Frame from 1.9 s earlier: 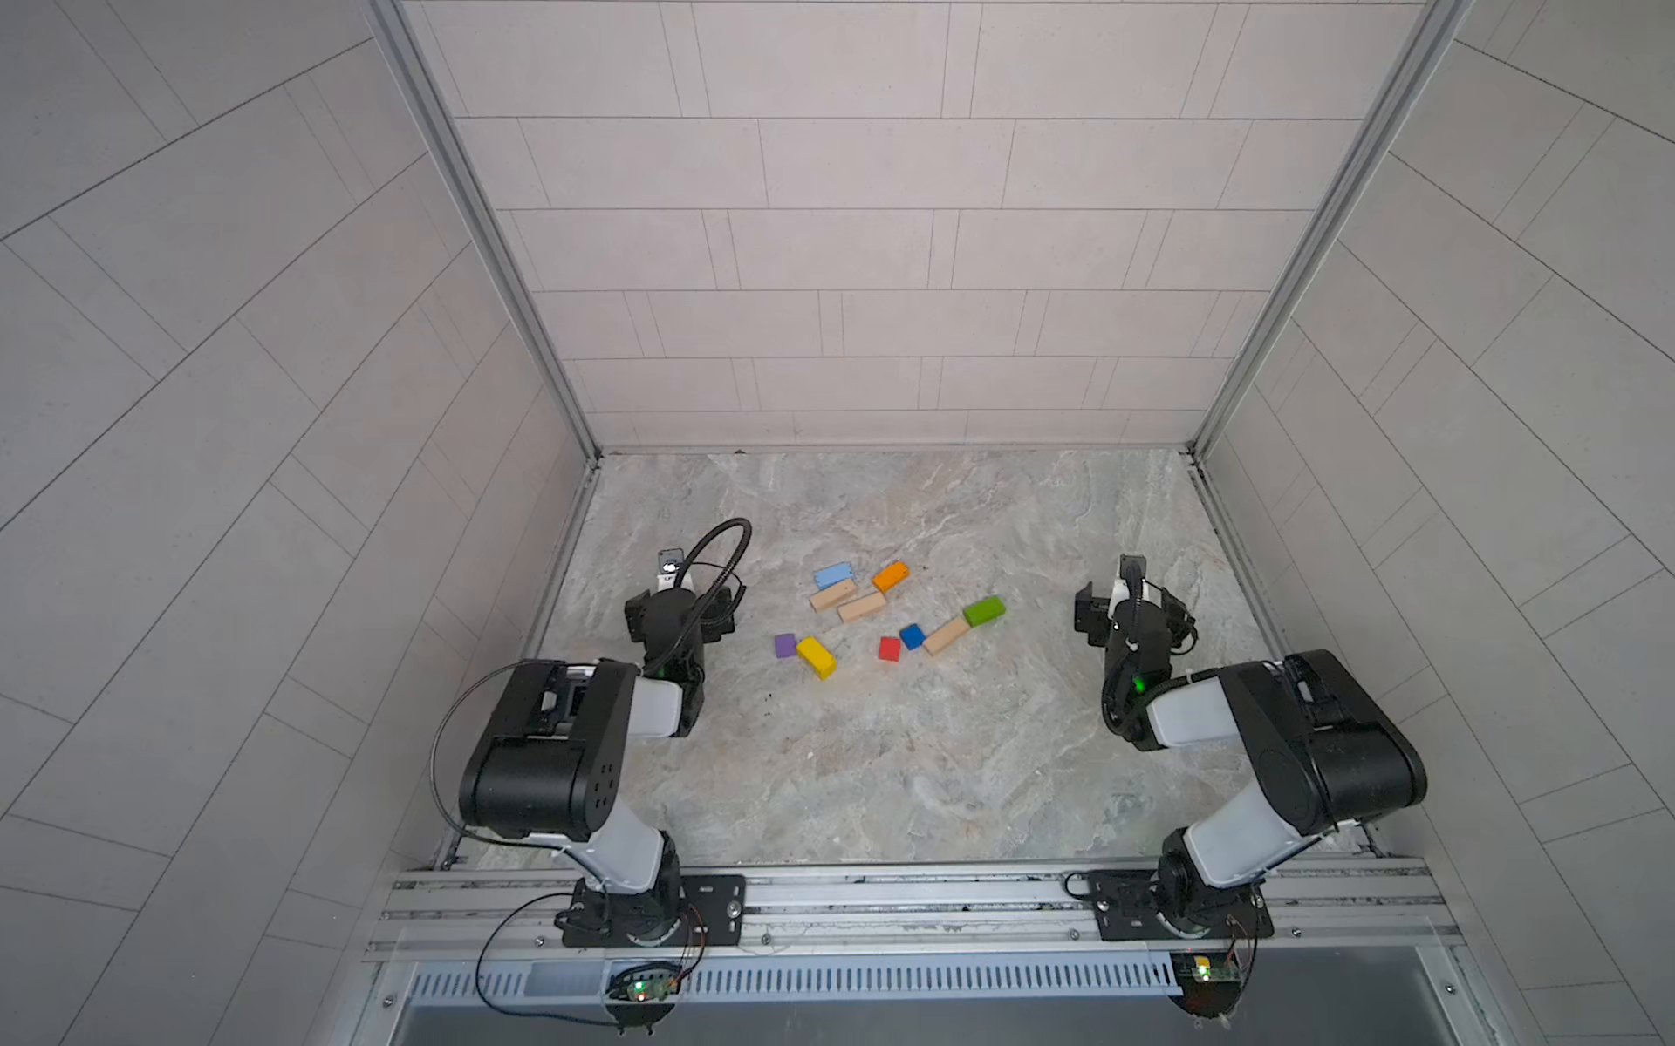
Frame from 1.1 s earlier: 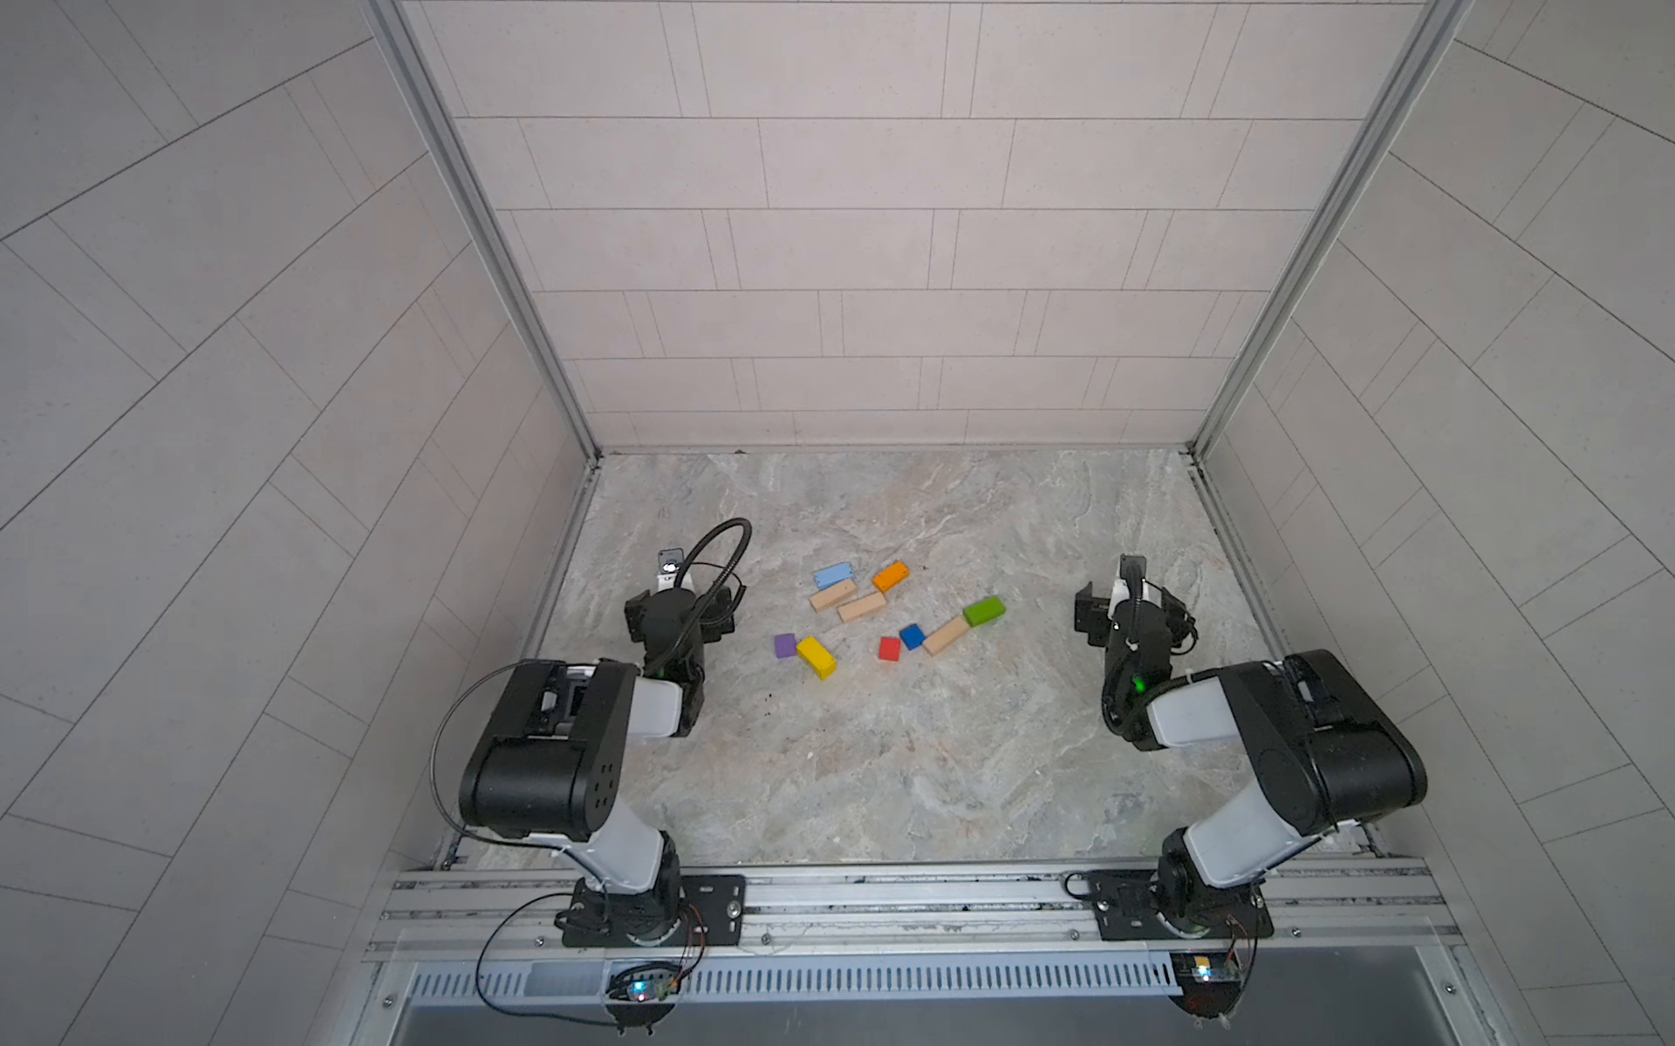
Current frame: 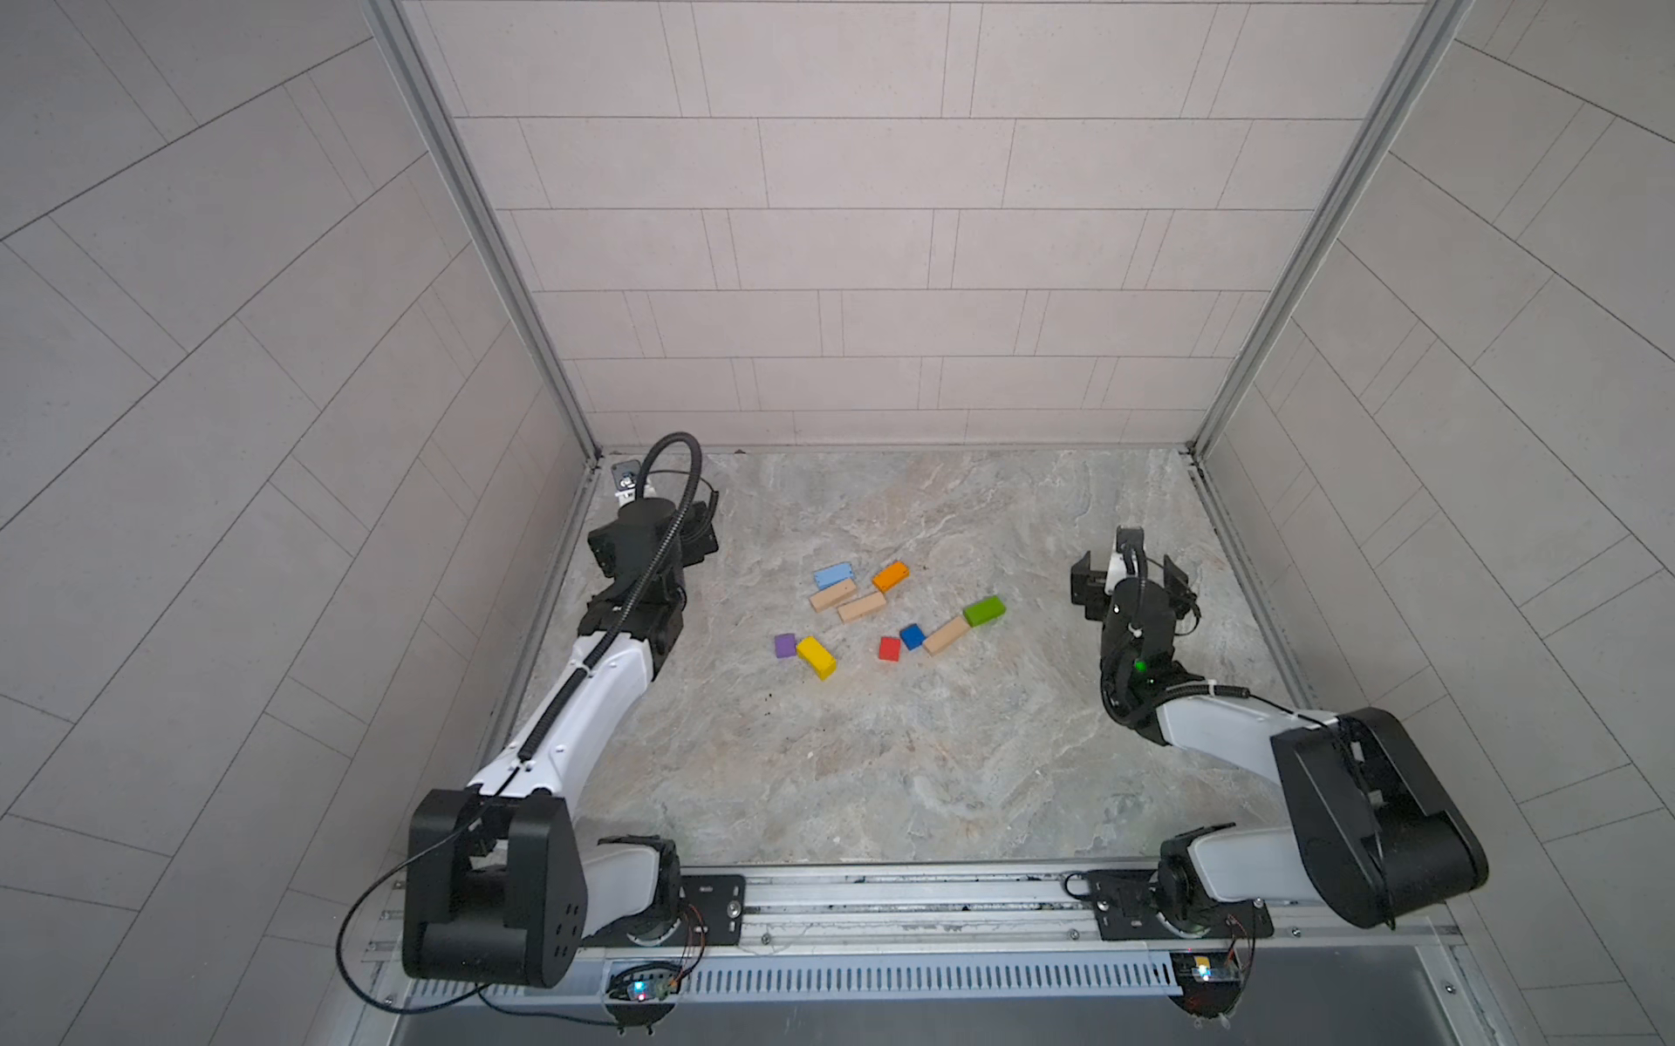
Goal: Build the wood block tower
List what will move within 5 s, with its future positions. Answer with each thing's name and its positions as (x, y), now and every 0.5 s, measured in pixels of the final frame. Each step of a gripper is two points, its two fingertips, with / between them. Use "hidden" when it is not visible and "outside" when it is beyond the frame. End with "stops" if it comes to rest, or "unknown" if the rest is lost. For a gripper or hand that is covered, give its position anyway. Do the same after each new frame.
left gripper: (599, 531)/(715, 502) (725, 510)/(746, 552) (765, 547)/(784, 577) (792, 557)/(813, 586) stops
right gripper: (1081, 557)/(1175, 562) (1044, 539)/(1044, 494) (1025, 594)/(1022, 550) (1001, 630)/(988, 592) (955, 656)/(940, 622) (949, 656)/(933, 624) (943, 656)/(926, 626) (937, 656)/(919, 628) (942, 651)/(929, 630) (953, 653)/(942, 628) (968, 649)/(963, 622)

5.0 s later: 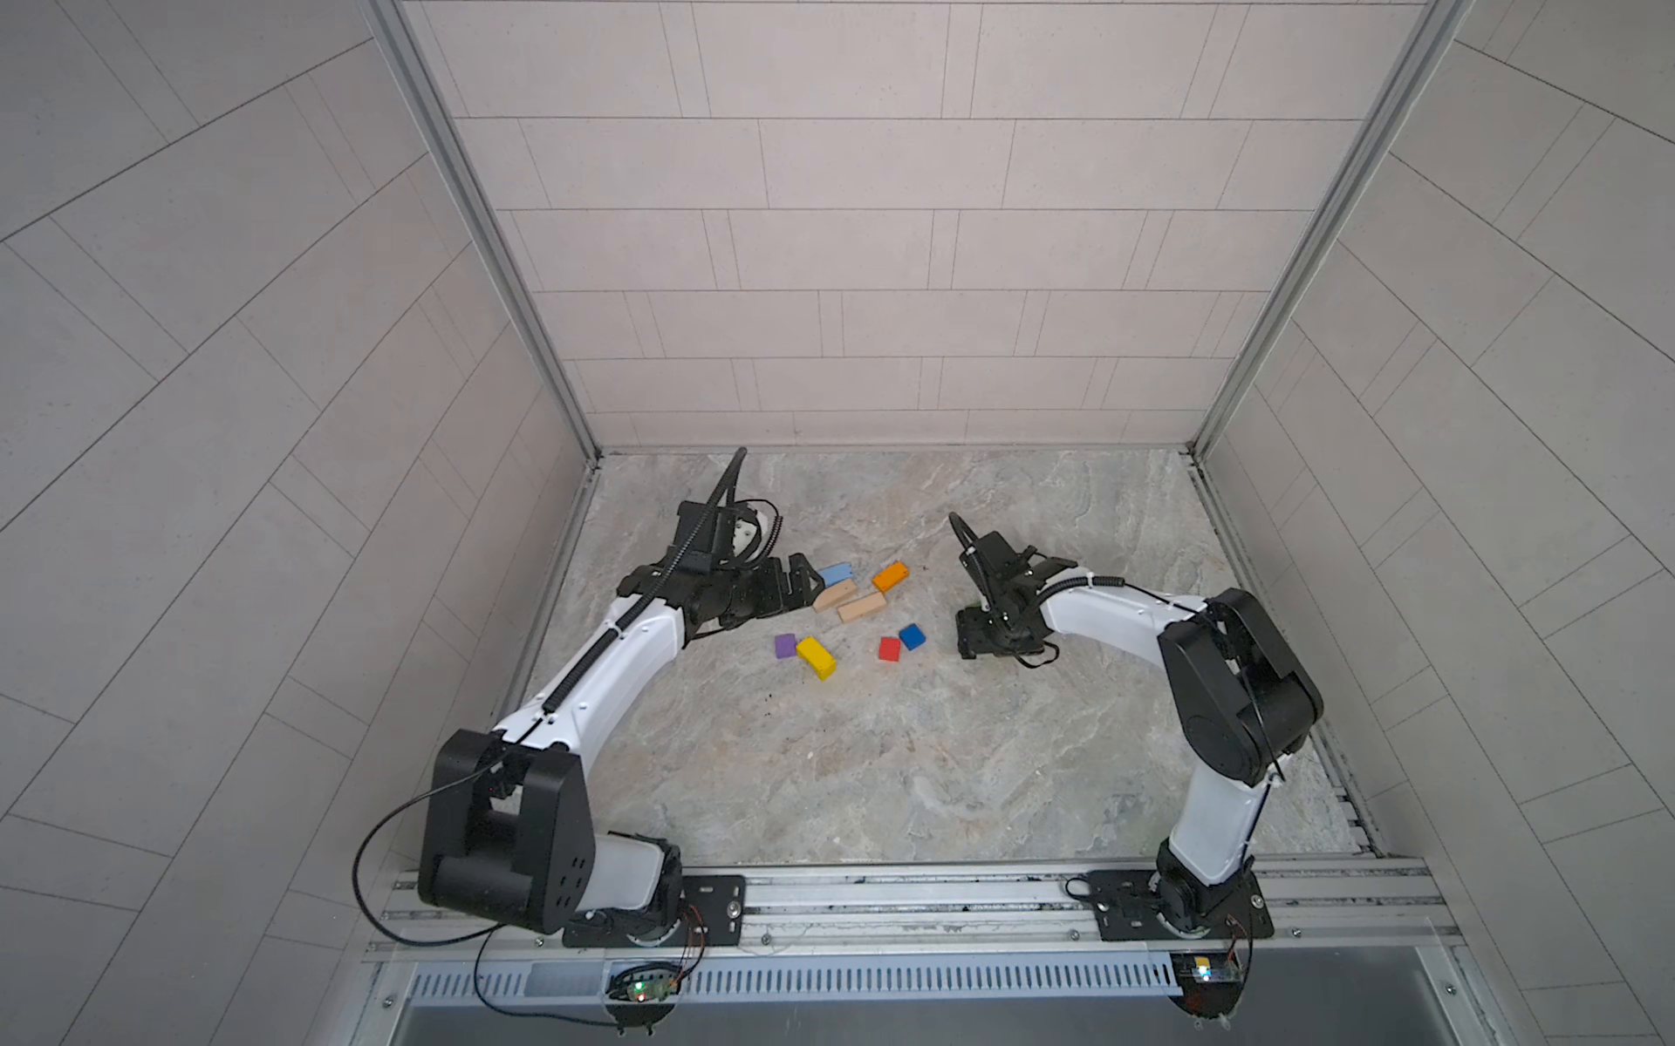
right gripper: (968, 649)/(963, 622) (967, 632)/(963, 607) (974, 636)/(971, 614) (979, 643)/(976, 622) (974, 646)/(974, 617) (968, 646)/(966, 609) (945, 635)/(937, 594) (897, 633)/(885, 594) (864, 629)/(851, 592) (850, 630)/(837, 595) (849, 627)/(838, 599)

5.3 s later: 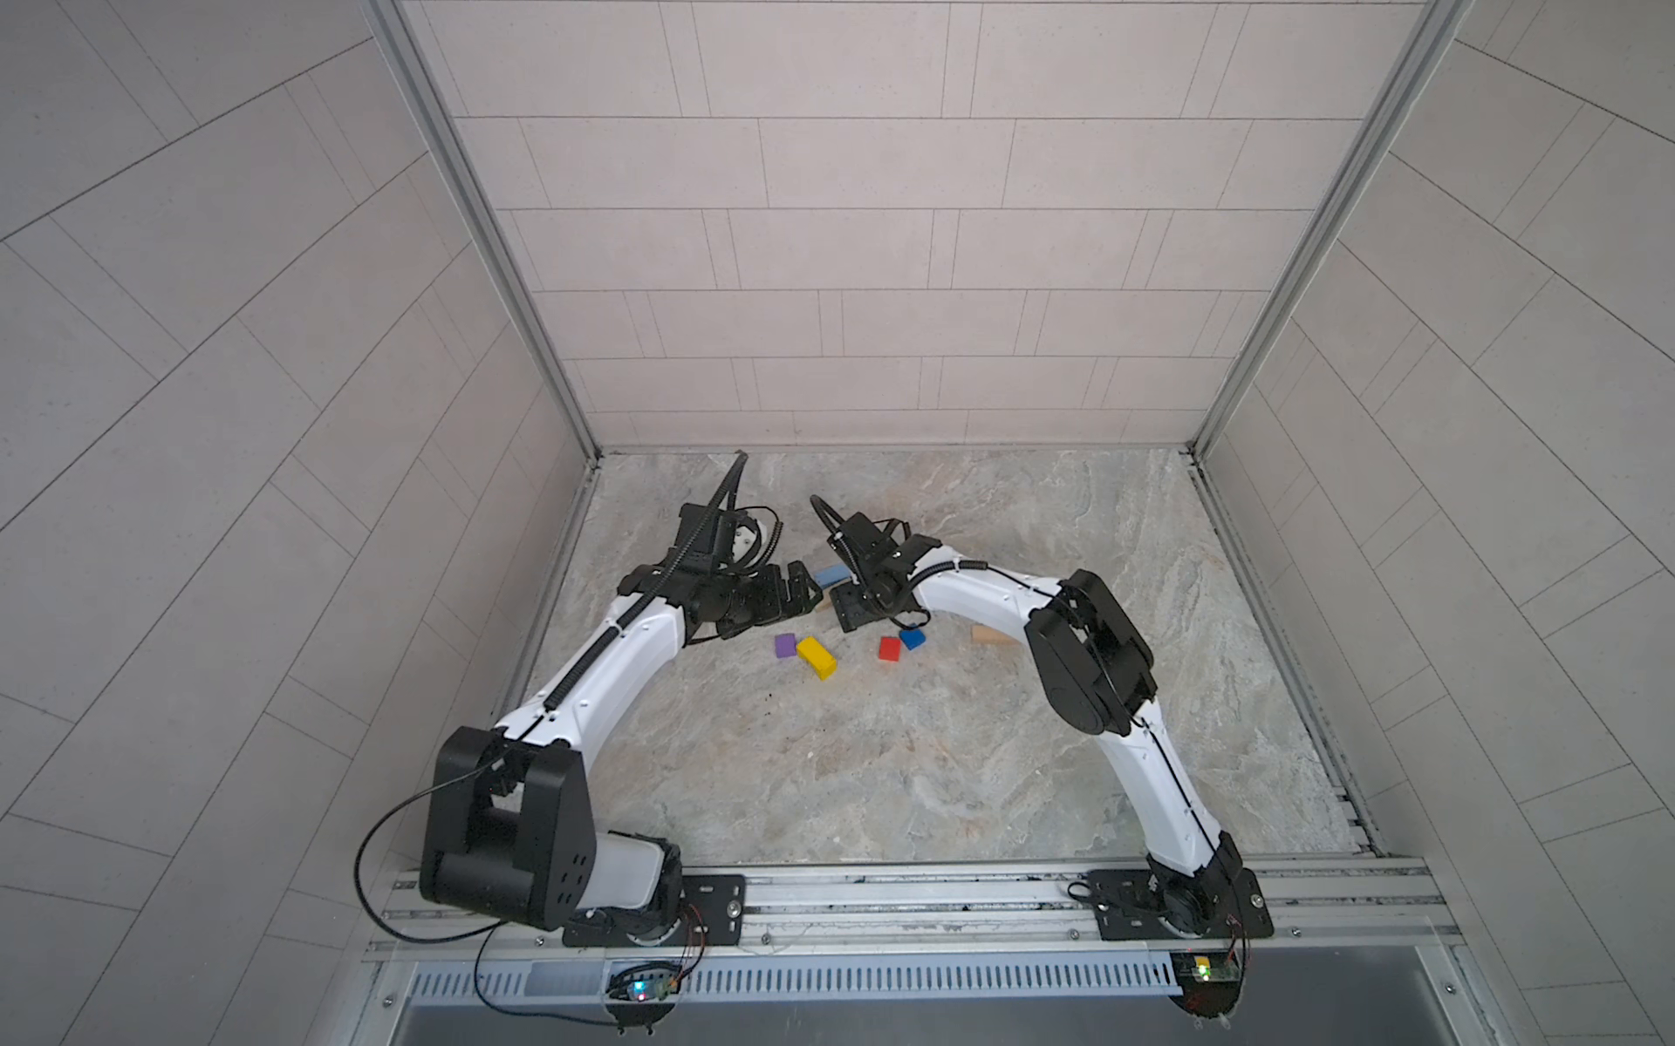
right gripper: (851, 625)/(840, 601) (864, 625)/(853, 599) (914, 638)/(906, 612) (943, 652)/(937, 626) (967, 666)/(963, 640) (975, 670)/(973, 644) stops

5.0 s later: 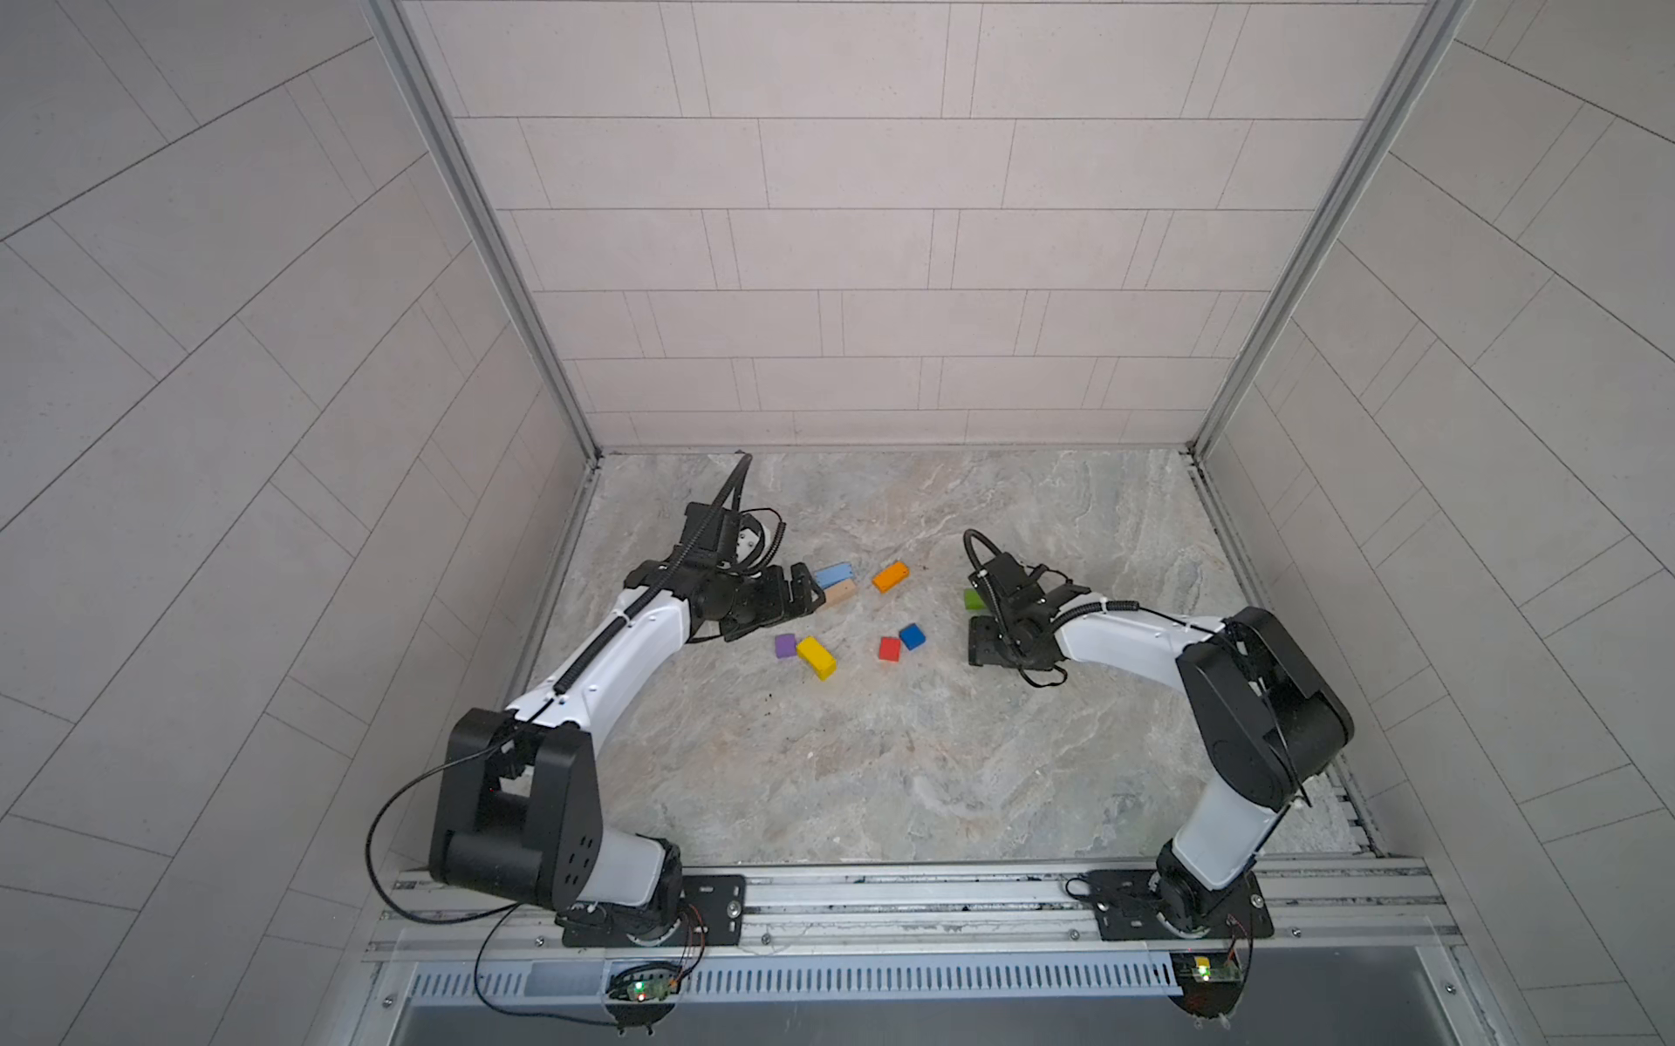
plain wooden block: (832, 594) (832, 594) (832, 594) hidden hidden (832, 594) (832, 594) (832, 594) (832, 594) (837, 594) (878, 580)
left gripper: (798, 562)/(824, 596) (798, 562)/(824, 599) (798, 566)/(823, 602) (817, 564)/(834, 601) (835, 558)/(848, 592) (841, 555)/(856, 585) (836, 564)/(855, 589) (827, 575)/(845, 599) (828, 578)/(843, 600) (834, 582)/(845, 600) (876, 569)/(886, 593)
right gripper: (976, 662)/(976, 635) (974, 662)/(974, 630) (968, 662)/(968, 621) (973, 652)/(972, 609) (993, 655)/(991, 611) (1013, 666)/(1011, 621) (1019, 670)/(1016, 623) (1023, 672)/(1020, 625) (1027, 673)/(1024, 626) stops

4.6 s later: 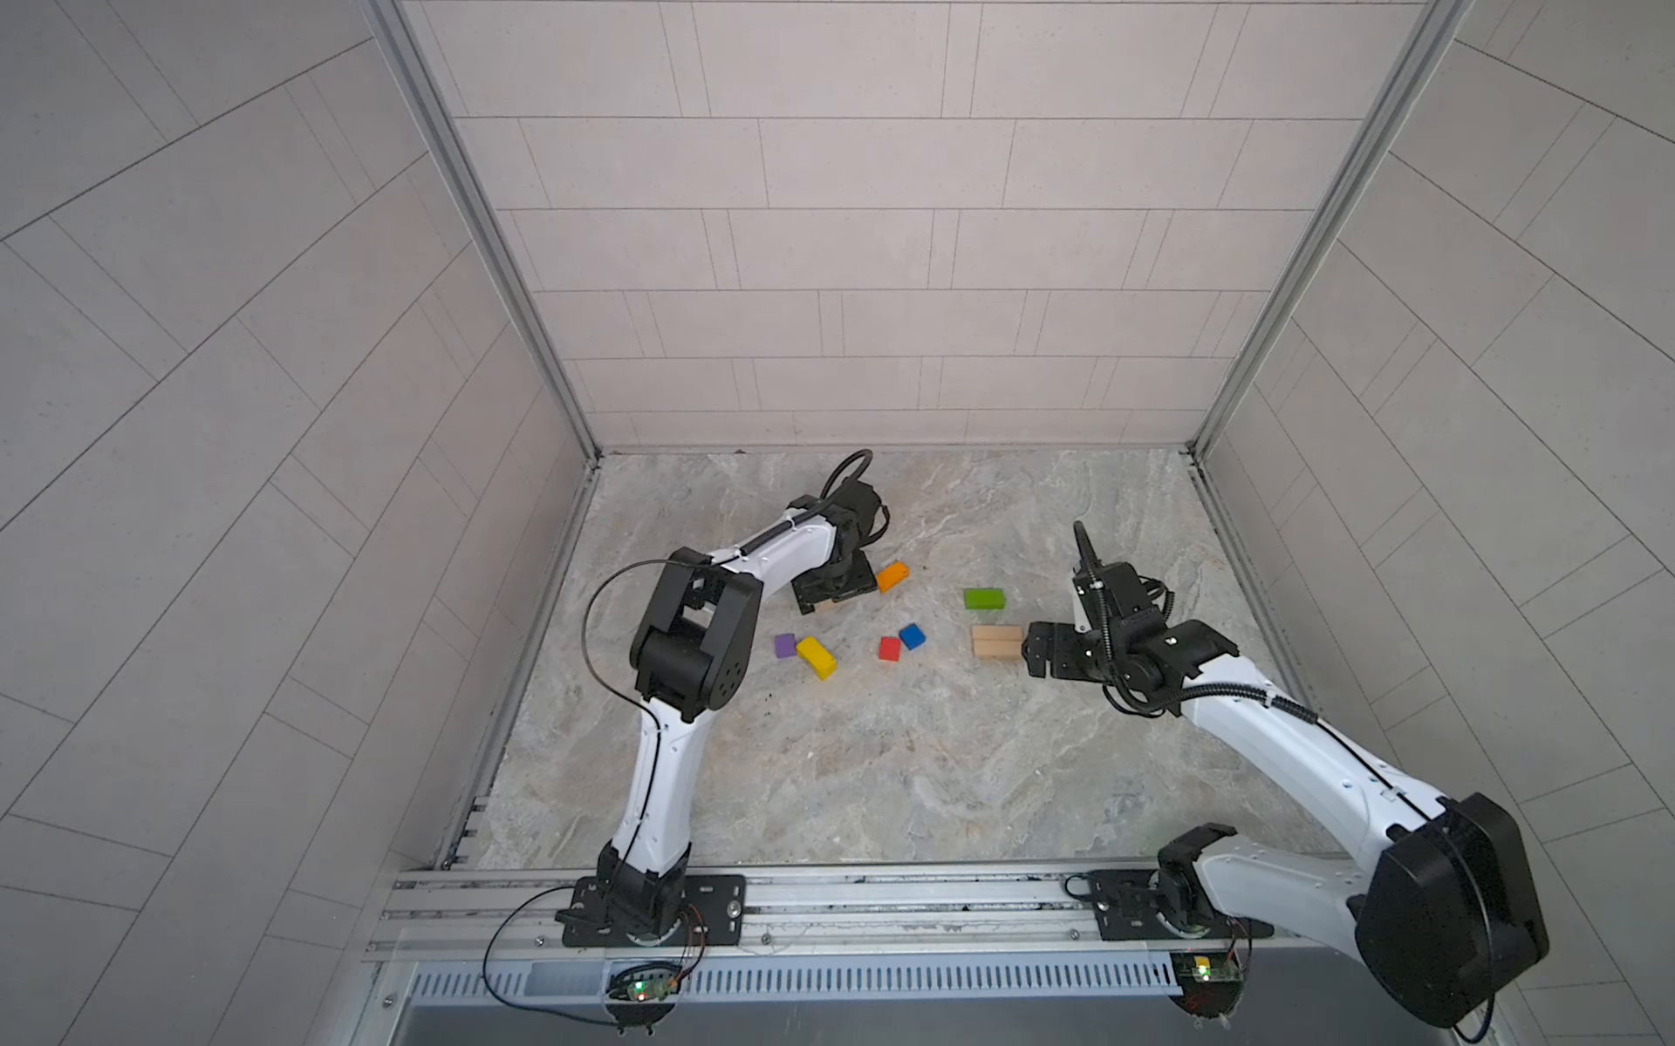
plain wooden block: (840, 594) (892, 575) hidden hidden hidden hidden hidden hidden hidden (1000, 675) (1000, 675)
left gripper: (837, 581)/(848, 599) (890, 565)/(900, 591) (955, 622)/(955, 651) (975, 639)/(974, 666) (995, 655)/(992, 680) (1006, 663)/(1003, 688) (1008, 660)/(1005, 689) (1010, 657)/(1007, 690) (967, 607)/(967, 648) (894, 554)/(898, 601) (847, 539)/(855, 585)
right gripper: (1029, 675)/(1026, 628) (1042, 664)/(1042, 622) (1063, 651)/(1055, 620) (1074, 653)/(1065, 621) (1085, 655)/(1075, 622) (1091, 657)/(1080, 623) (1089, 658)/(1078, 625) (1087, 659)/(1076, 627) (1058, 672)/(1052, 636) (1020, 681)/(1019, 641) (995, 682)/(995, 640)

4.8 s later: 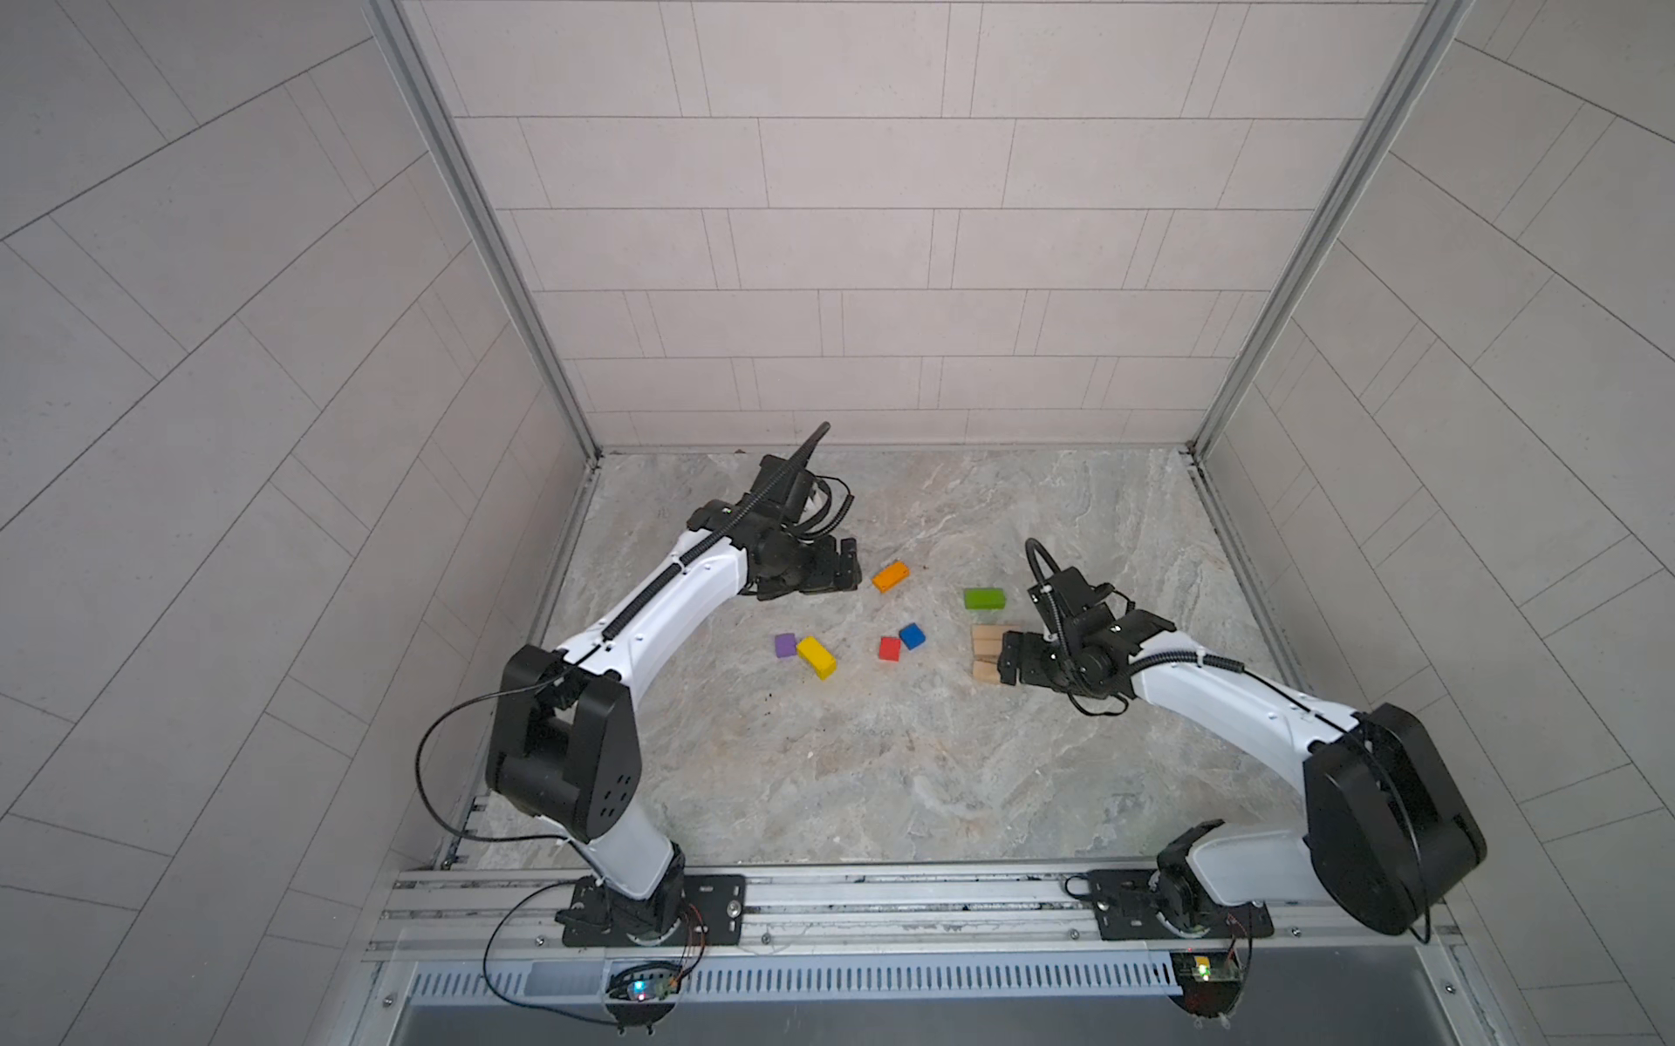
right gripper: (1002, 680)/(1002, 638) (987, 684)/(987, 642) (971, 688)/(971, 646) (964, 687)/(966, 644) (966, 690)/(966, 646) (989, 719)/(987, 672) (1013, 706)/(1013, 662) (997, 696)/(1000, 651) (975, 690)/(974, 646) stops

